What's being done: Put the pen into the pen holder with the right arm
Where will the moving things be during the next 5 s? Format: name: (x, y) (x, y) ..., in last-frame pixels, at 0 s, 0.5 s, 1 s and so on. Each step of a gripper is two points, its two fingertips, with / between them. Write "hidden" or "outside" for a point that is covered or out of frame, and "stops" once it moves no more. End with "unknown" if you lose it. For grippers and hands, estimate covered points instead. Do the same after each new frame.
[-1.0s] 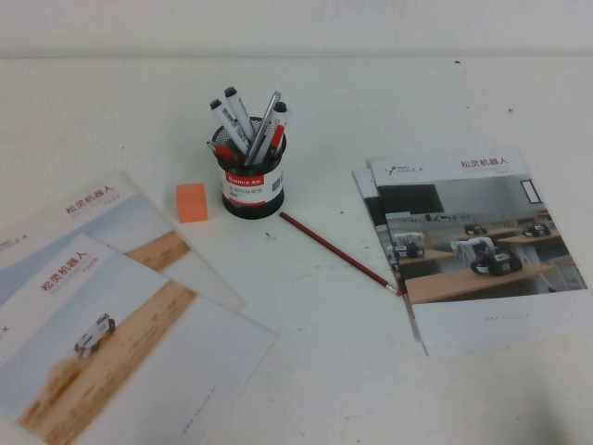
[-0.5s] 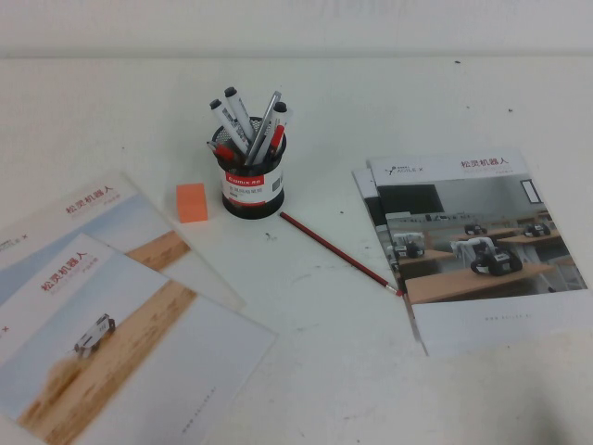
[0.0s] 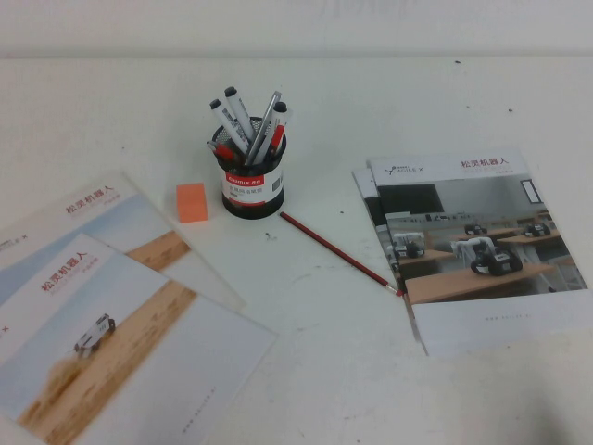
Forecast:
red pencil: (341, 254) (341, 254) (341, 254) (341, 254) (341, 254) (341, 254) (341, 254) (341, 254) (340, 255) (337, 255) (316, 224)
robot's right gripper: outside outside outside outside (562, 289)/(562, 289) (482, 291)/(485, 289) (366, 224)/(386, 206) (336, 253)/(353, 232) (328, 268)/(345, 248) (328, 250)/(330, 248) (319, 244)/(322, 242)

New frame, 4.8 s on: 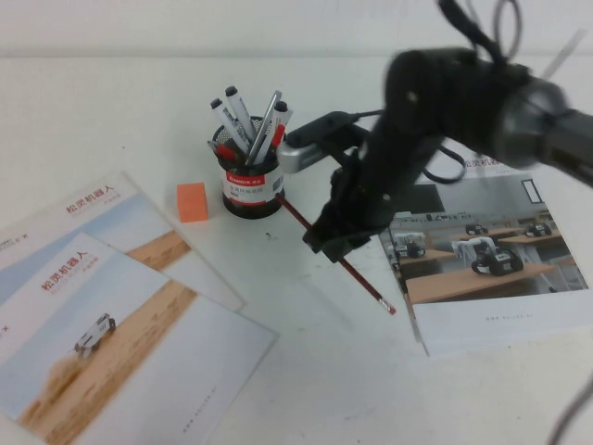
red pencil: (335, 253) (286, 181) (246, 123) (241, 122) (236, 121) stops
robot's right gripper: (331, 252)/(333, 250) (258, 142)/(261, 140) (245, 118)/(247, 116) (265, 40)/(268, 40) (232, 57)/(235, 57) (218, 77)/(252, 69) (290, 36)/(291, 36) (538, 218)/(538, 218) outside outside outside

